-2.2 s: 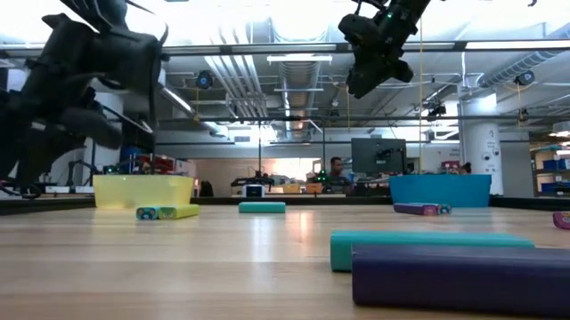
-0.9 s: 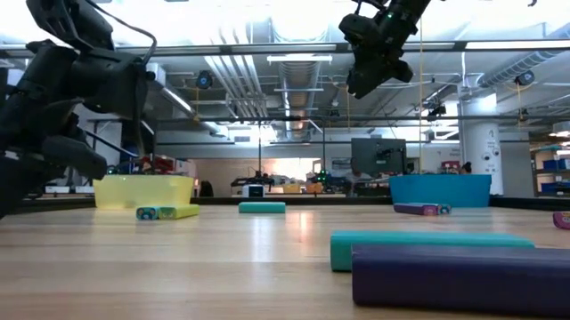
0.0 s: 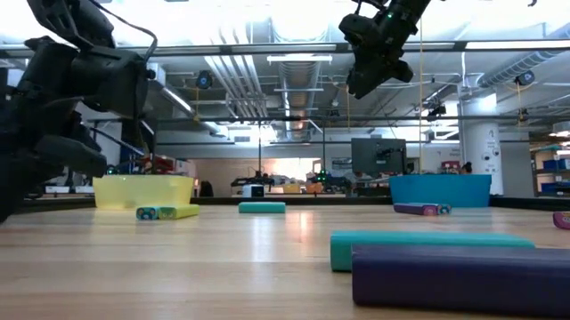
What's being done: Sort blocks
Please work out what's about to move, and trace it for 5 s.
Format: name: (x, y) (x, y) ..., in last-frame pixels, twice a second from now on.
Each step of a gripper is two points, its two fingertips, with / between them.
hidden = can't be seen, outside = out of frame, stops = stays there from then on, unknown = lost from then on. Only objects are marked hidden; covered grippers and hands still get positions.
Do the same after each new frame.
purple block: hidden hidden (289, 25) (271, 65) (240, 131) (209, 197) (154, 214) (143, 218) stops
left gripper: (0, 227)/(0, 224) (120, 140)/(122, 137) (240, 53)/(243, 49) (294, 14)/(298, 11) (303, 7)/(307, 6) (312, 0)/(317, 1) (206, 28)/(225, 25) (124, 80)/(143, 91) (114, 170)/(147, 175) (132, 219)/(165, 216) (141, 228)/(160, 222)
right gripper: (350, 93)/(357, 99) (363, 72)/(370, 78) (376, 50)/(382, 58) (376, 32)/(383, 45) (369, 17)/(375, 36) (361, 1)/(367, 28) (345, 46)/(349, 65) (341, 44)/(348, 66) (340, 33)/(351, 57) stops

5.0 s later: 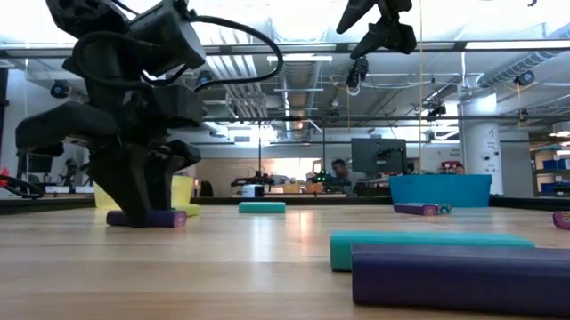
purple block: (146, 218) (191, 174) (254, 138) (286, 89) (292, 78) (296, 70) hidden hidden hidden hidden hidden
left gripper: (141, 228)/(160, 222) (192, 181)/(205, 176) (256, 140)/(263, 136) (291, 93)/(295, 89) (297, 82)/(300, 78) (299, 77)/(302, 73) (292, 83)/(296, 79) (286, 88)/(290, 85) (282, 92)/(287, 88) outside outside
right gripper: (338, 32)/(351, 58) (354, 27)/(379, 54) (335, 64)/(362, 90) (305, 68)/(328, 97) (301, 59)/(321, 86) (302, 59)/(319, 84) outside outside outside outside (330, 20)/(333, 26)

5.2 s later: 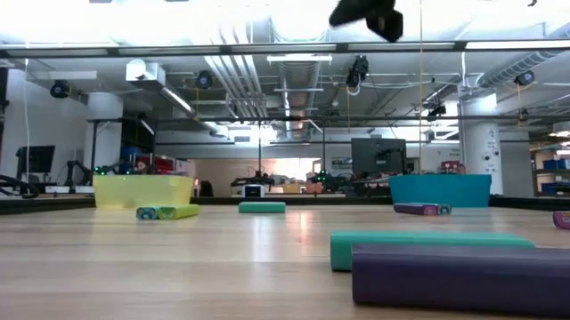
teal block: hidden hidden hidden hidden hidden hidden (1, 220) (1, 175) (67, 106) (141, 98) (156, 125)
left gripper: outside outside (149, 125)/(154, 124) (69, 124)/(74, 122) (6, 143)/(9, 140) (0, 190)/(0, 186) (0, 219)/(0, 214) (0, 178)/(3, 173) (72, 108)/(84, 104) (145, 99)/(157, 95) (155, 126)/(171, 123)
right gripper: (330, 20)/(333, 26) (355, 53)/(358, 57) (379, 86)/(383, 89) (388, 99)/(393, 101) (388, 99)/(393, 101) (388, 99)/(393, 102) (388, 100)/(393, 102) (388, 100)/(393, 103) (384, 101)/(389, 104) (374, 101)/(379, 103) (372, 100)/(376, 103)

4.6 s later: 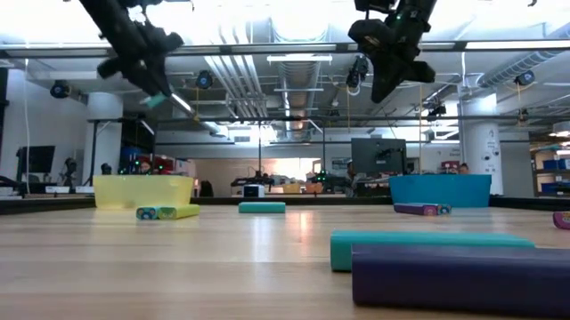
teal block: (154, 100) (157, 131) (159, 151) (159, 152) hidden hidden hidden hidden hidden hidden hidden
purple block: (416, 209) (416, 209) (416, 209) (416, 209) (416, 209) (416, 209) (416, 209) (416, 209) (416, 209) (415, 209) (401, 210)
left gripper: (157, 100)/(169, 96) (155, 133)/(171, 130) (153, 153)/(173, 152) (148, 154)/(171, 154) (147, 147)/(171, 146) (155, 127)/(175, 123) (163, 108)/(179, 100) (170, 97)/(183, 88) (175, 103)/(188, 96) stops
right gripper: (372, 100)/(377, 103) (372, 100)/(376, 103) (372, 101)/(376, 103) (373, 102)/(377, 104) (384, 102)/(388, 104) (410, 101)/(415, 103) (436, 100)/(442, 101) (419, 113)/(424, 115) (388, 162)/(402, 164) (394, 199)/(414, 198) (381, 192)/(400, 193)

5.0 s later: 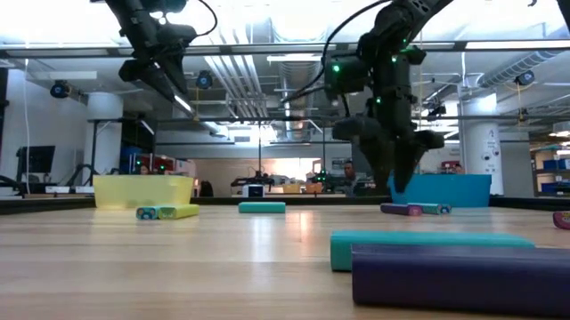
purple block: (401, 210) (398, 210) (389, 191) hidden hidden hidden hidden hidden hidden hidden hidden
left gripper: (175, 103)/(187, 96) (175, 103)/(187, 96) (176, 101)/(189, 93) (176, 103)/(188, 95) (175, 104)/(187, 97) (175, 105)/(186, 98) (170, 105)/(182, 98) (165, 100)/(176, 89) (161, 89)/(172, 68) (149, 138)/(157, 130) (154, 181)/(162, 178)
right gripper: (381, 192)/(400, 193) (387, 214)/(408, 210) (383, 193)/(398, 189) outside outside outside outside outside (357, 47)/(362, 50) (351, 59)/(356, 62) (351, 67)/(356, 70)

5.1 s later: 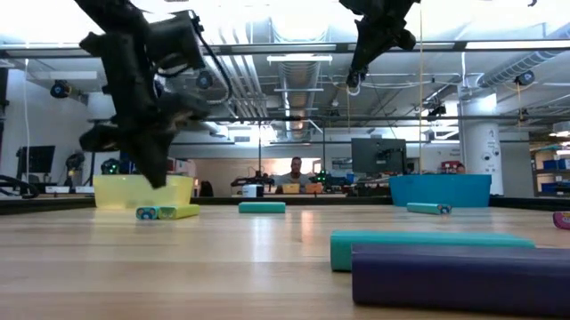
teal block: (158, 212) (164, 207) (165, 212) (165, 212) (164, 212) (159, 212) (149, 212) (184, 121) (167, 138) (157, 160) hidden
yellow block: (179, 212) (186, 212) (194, 212) stops
left gripper: (156, 188)/(164, 186) (148, 206)/(156, 203) (167, 191)/(178, 188) (152, 203)/(172, 198) (153, 206)/(180, 200) (149, 213)/(173, 213) (142, 214)/(159, 217) (176, 122)/(194, 120) (160, 140)/(175, 140) (150, 159)/(163, 160) (145, 151)/(166, 149)
right gripper: (351, 68)/(356, 71) (351, 68)/(356, 71) (351, 68)/(356, 71) (351, 68)/(356, 71) (351, 68)/(356, 71) (351, 68)/(356, 71) (351, 69)/(356, 72) (352, 72)/(357, 75) (359, 83)/(364, 86) stops

